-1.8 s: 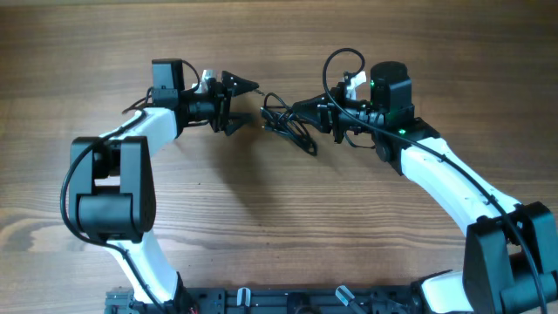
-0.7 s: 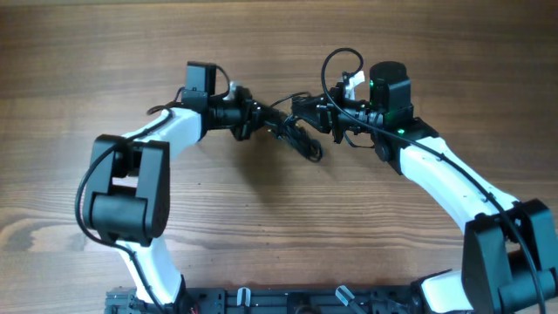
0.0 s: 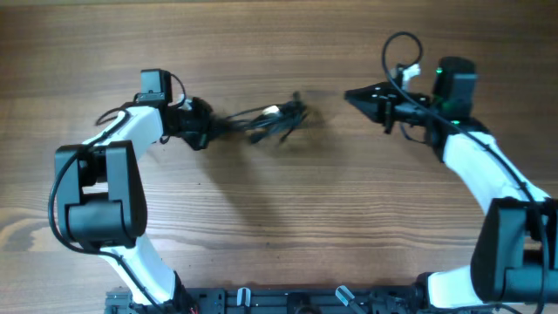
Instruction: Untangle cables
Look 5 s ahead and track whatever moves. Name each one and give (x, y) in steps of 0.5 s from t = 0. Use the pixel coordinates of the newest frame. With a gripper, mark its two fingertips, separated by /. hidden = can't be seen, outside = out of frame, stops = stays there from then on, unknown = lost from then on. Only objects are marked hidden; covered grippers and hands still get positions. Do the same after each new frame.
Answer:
tightly coiled black cable: (269, 121) (230, 120) (228, 122) (231, 122) (237, 121) (241, 120) (246, 121) (253, 124) (259, 128) (265, 131) (266, 133)
loosely looped black cable: (276, 120) (236, 118) (235, 120) (238, 120) (242, 119) (247, 117) (252, 118) (258, 124) (265, 129) (271, 133) (273, 136)
robot's left gripper: (228, 126)/(228, 126) (192, 128)/(192, 128) (195, 132)/(201, 110) (192, 127)/(203, 104) (215, 134)/(230, 121) (217, 130)/(228, 122) (221, 125)/(221, 124) (218, 127)/(223, 123) (212, 136)/(232, 121) (230, 138)/(258, 126) (236, 145)/(255, 135)
robot's right gripper: (349, 94)/(349, 94) (347, 114)/(351, 123) (273, 136)/(292, 139) (255, 132)/(269, 136) (257, 133)/(265, 137) (257, 131)/(260, 132) (268, 127)/(269, 127) (281, 133)/(282, 133) (295, 150)/(296, 150) stops

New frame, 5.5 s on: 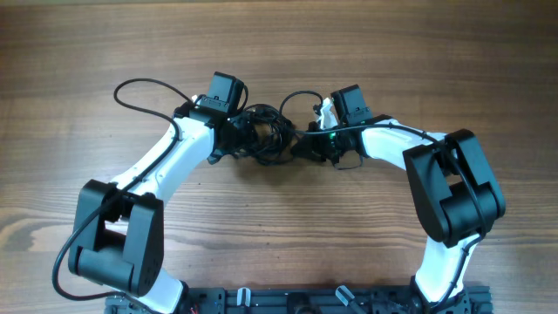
tightly coiled black cable: (265, 133) (266, 132) (268, 131) (270, 133) (282, 134) (281, 132) (281, 132) (285, 135) stops
loosely looped black cable: (272, 136) (273, 135) (275, 134) (277, 136) (295, 140) (309, 136) (300, 138) stops
robot's left gripper: (223, 149)/(250, 135) (232, 151)/(248, 138) (245, 140)/(246, 139) (247, 140)/(248, 139) (256, 142)/(257, 141) (255, 140)/(257, 139) (254, 136)/(255, 135) (267, 132)/(268, 131) stops
robot's right gripper: (293, 151)/(293, 152) (293, 150)/(293, 151) (285, 148)/(296, 155) (284, 161)/(284, 161) (328, 155)/(328, 156) (365, 146)/(366, 146) (337, 121)/(349, 124) (318, 139)/(331, 144) (313, 148)/(322, 153) (308, 145)/(314, 149) (310, 149)/(311, 149)

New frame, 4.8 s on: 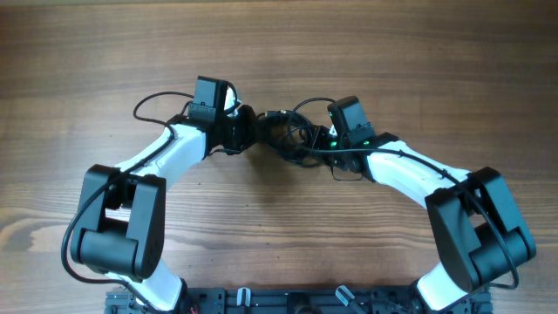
tightly coiled black cable: (286, 135) (288, 136) (266, 130) (250, 126) (250, 126) (250, 126) (250, 126) (250, 126) (250, 126) (252, 126) (255, 128)
loosely looped black cable: (296, 141) (302, 140) (277, 136) (258, 133) (258, 133) (258, 133) (258, 133) (258, 133) (258, 133) (262, 134) (268, 135)
robot's left gripper: (268, 132)/(269, 131) (264, 136)/(264, 136) (229, 135)/(230, 134) stops
robot's right gripper: (310, 148)/(310, 148) (324, 147)/(325, 147) (369, 123)/(369, 124) (332, 139)/(343, 144) (280, 139)/(294, 144) (275, 135)/(285, 139) (273, 137)/(282, 141) (271, 138)/(280, 141) (267, 140)/(274, 143) (263, 141)/(269, 143) (281, 145)/(281, 145)

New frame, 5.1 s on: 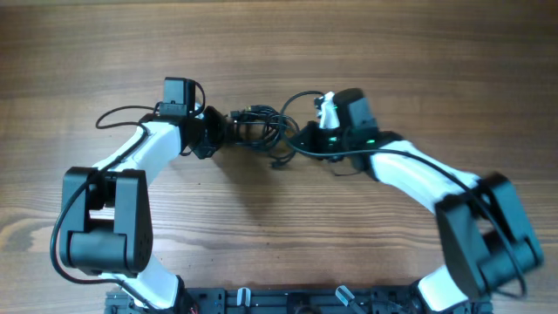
tightly coiled black cable: (255, 128) (266, 134) (276, 143) (279, 141) (269, 155) (265, 153) (265, 148) (266, 152) (269, 160) (275, 166) (296, 166)
loosely looped black cable: (269, 135) (281, 140) (291, 148) (288, 140) (276, 145) (270, 139) (269, 135) (270, 140) (272, 144) (277, 148) (292, 149)
robot's left gripper: (230, 134)/(231, 134) (240, 137)/(241, 136) (214, 139)/(235, 115) (233, 133)/(254, 116) (242, 133)/(264, 120) (237, 134)/(262, 119) (220, 134)/(244, 115) (231, 124)/(246, 122) (261, 127)/(269, 136) (254, 131)/(263, 139) (277, 139)/(288, 153)
robot's right gripper: (290, 143)/(291, 143) (314, 143)/(315, 143) (324, 151)/(325, 151) (312, 131)/(313, 131) (284, 125)/(285, 125) (277, 111)/(277, 110) (278, 116)/(278, 116) stops

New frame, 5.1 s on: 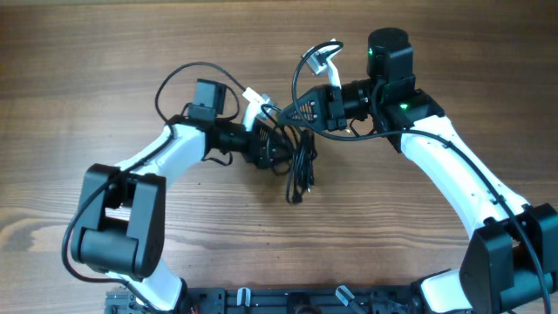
tightly coiled black cable: (300, 166) (279, 146) (272, 154) (273, 159) (272, 156) (272, 152) (280, 147) (254, 135) (214, 124) (214, 122) (227, 121)
loosely looped black cable: (295, 149) (283, 135) (278, 139) (279, 142) (278, 138) (277, 134) (283, 133) (270, 123) (249, 112) (266, 116) (312, 120)
robot's left gripper: (283, 139)/(296, 154) (251, 133)/(284, 133) (176, 139)/(204, 118) (180, 137)/(206, 115) (238, 138)/(256, 137) (265, 136)/(269, 140) (293, 140)/(300, 146) (285, 138)/(286, 138) (219, 133)/(220, 132) stops
robot's right gripper: (279, 119)/(279, 119) (279, 119)/(278, 119) (278, 117)/(278, 117) (278, 116)/(278, 116) (276, 108)/(276, 108) (277, 110)/(277, 110) (277, 110)/(277, 110) (278, 110)/(278, 110) (294, 98)/(294, 98) (327, 108)/(328, 108) (406, 119)/(406, 119)

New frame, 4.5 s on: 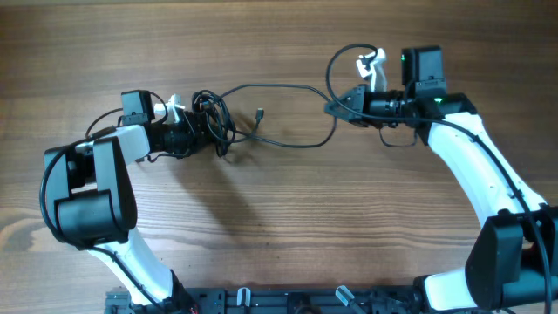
tightly coiled black cable: (214, 122) (227, 121) (217, 120) (224, 118) (229, 118) (229, 118) (229, 118) (229, 118) (252, 112) (257, 113) (251, 110)
loosely looped black cable: (266, 116) (312, 120) (421, 128) (423, 140) (423, 140) (442, 137) (462, 134) (473, 133) stops
robot's left gripper: (217, 133)/(218, 132) (220, 134)/(221, 133) (213, 132)/(214, 131) (212, 133)/(216, 127) (210, 131)/(222, 113) (196, 135)/(211, 119) (183, 137)/(201, 120) (206, 129)/(221, 118) (257, 145)/(264, 143) (264, 133)/(267, 133) (251, 115)/(251, 115)
robot's right gripper: (327, 108)/(328, 108) (406, 119)/(406, 119) (453, 129)/(454, 129) (442, 118)/(477, 143) (400, 115)/(433, 135) (341, 126)/(374, 133) (389, 132)/(426, 146) (358, 114)/(389, 125) (329, 121)/(360, 128) stops

